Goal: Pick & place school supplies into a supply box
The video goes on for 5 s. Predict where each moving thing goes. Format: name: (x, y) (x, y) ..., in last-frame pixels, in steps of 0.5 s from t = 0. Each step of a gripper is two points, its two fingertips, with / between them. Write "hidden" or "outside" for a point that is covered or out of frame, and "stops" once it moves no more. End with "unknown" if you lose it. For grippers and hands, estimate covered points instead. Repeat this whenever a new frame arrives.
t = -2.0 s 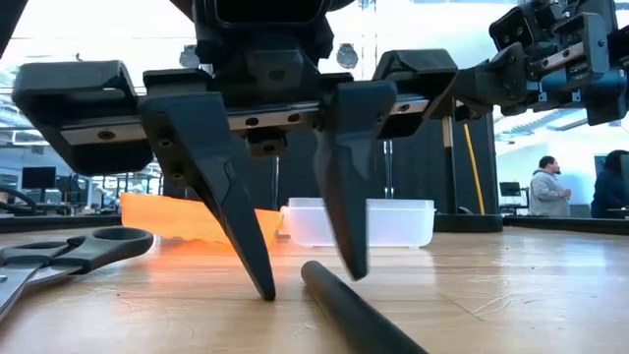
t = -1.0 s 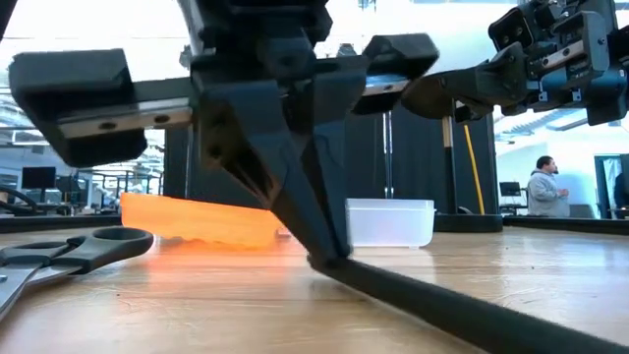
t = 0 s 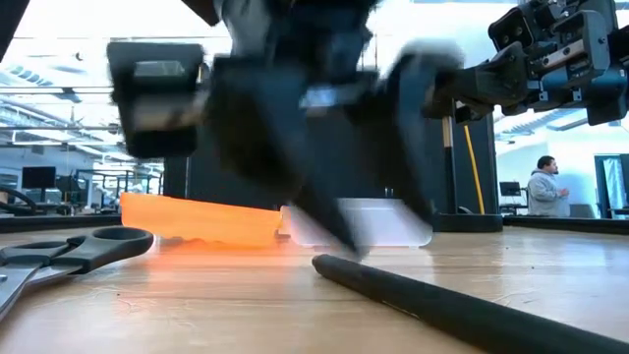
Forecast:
black pen: (462, 317) (480, 303) (490, 297) (418, 282) (326, 264) (326, 264) (326, 264) (326, 264) (326, 264) (325, 264) (316, 266)
robot's left gripper: (444, 210)/(373, 239) (399, 288)/(327, 310) outside (389, 245)/(380, 247) (364, 117)/(362, 118) (261, 44)/(260, 44) (168, 41)/(168, 41) (153, 51)/(153, 51) (171, 80)/(166, 75) (171, 84)/(166, 79) (171, 85)/(166, 81)
robot's right gripper: (435, 81)/(435, 81) (436, 86)/(436, 86) (436, 89)/(436, 89) (436, 90)/(436, 90) (436, 90)/(436, 90) (452, 76)/(452, 76) (413, 97)/(413, 97) (367, 133)/(367, 133) (399, 158)/(379, 163) (404, 261)/(372, 251) outside

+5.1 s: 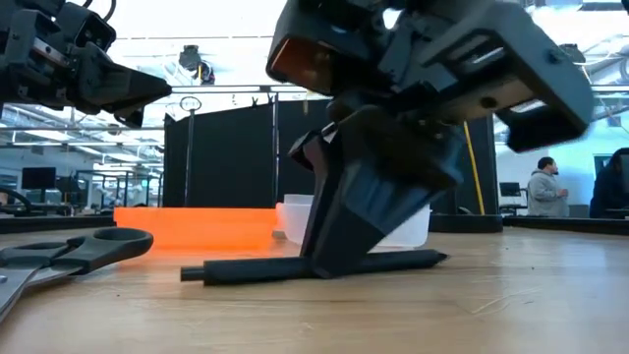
black pen: (314, 266) (429, 263) (346, 54) (355, 114) (362, 166) hidden hidden hidden hidden hidden hidden
robot's left gripper: (171, 85)/(166, 81) (171, 85)/(166, 81) (171, 85)/(166, 80) (171, 84)/(166, 80) (172, 75)/(167, 70) (172, 75)/(167, 71) (172, 75)/(167, 71) (172, 75)/(167, 71) (170, 63)/(165, 58) (174, 78)/(170, 73) (175, 82)/(171, 77)
robot's right gripper: outside (431, 274)/(426, 274) (320, 43)/(320, 47) (335, 129)/(337, 132) (350, 167)/(352, 169) (354, 205)/(356, 207) (354, 207)/(359, 211) (330, 167)/(335, 175) (388, 53)/(388, 53) (435, 31)/(435, 31) (452, 43)/(452, 43)

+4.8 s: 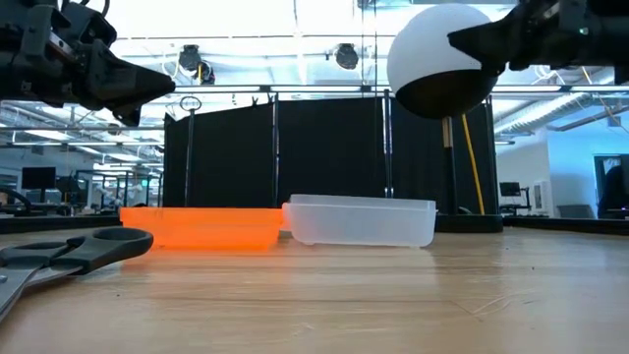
robot's left gripper: (175, 81)/(171, 77) (173, 81)/(173, 80) (179, 96)/(179, 95) (190, 85)/(189, 85) (243, 74)/(207, 85) (170, 153)/(102, 168) (128, 224)/(58, 242) (133, 229)/(58, 251) (106, 275)/(24, 300) (82, 315)/outside (51, 330)/(11, 337)
robot's right gripper: (448, 36)/(448, 36) (467, 53)/(467, 53) (480, 54)/(480, 54) (480, 51)/(480, 51) (494, 32)/(494, 32) stops

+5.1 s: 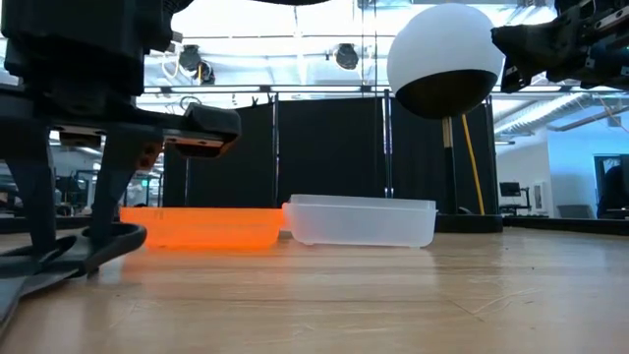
black-handled scissors: (47, 267) (104, 182) (236, 103) (326, 149) (334, 192) (351, 182) (343, 192) (337, 201) (335, 203) (338, 202) hidden
robot's left gripper: (57, 324)/(19, 331) (125, 196)/(108, 200) (240, 119)/(232, 123) (312, 143)/(307, 147) (338, 191)/(333, 195) (359, 173)/(354, 177) (346, 195)/(340, 199) (338, 206)/(332, 210) (330, 208)/(324, 211) (344, 201)/(332, 207) (320, 144)/(310, 149)
robot's right gripper: (494, 33)/(494, 33) (493, 34)/(493, 34) (493, 34)/(493, 34) (490, 48)/(490, 48) (475, 73)/(475, 73) (475, 73)/(475, 73) (475, 69)/(475, 69) (475, 65)/(475, 65) stops

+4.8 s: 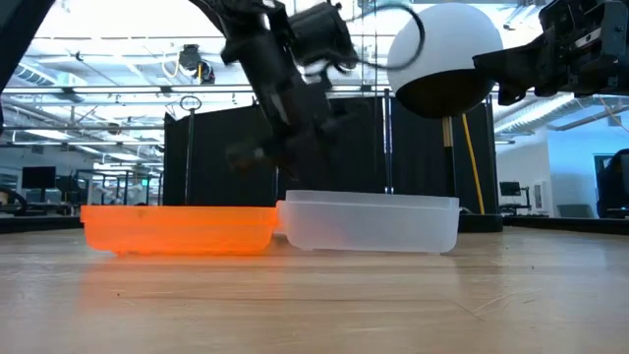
robot's left gripper: (344, 192)/(324, 203) (249, 68)/(249, 68) outside (122, 27)/(122, 27) (130, 60)/(130, 60) (132, 79)/(132, 79) (149, 121)/(147, 120) (152, 117)/(148, 115) stops
robot's right gripper: (475, 62)/(475, 62) (475, 69)/(475, 69) (480, 69)/(480, 69) (490, 68)/(490, 68) (496, 71)/(496, 71) (493, 79)/(493, 79) (491, 92)/(491, 92) stops

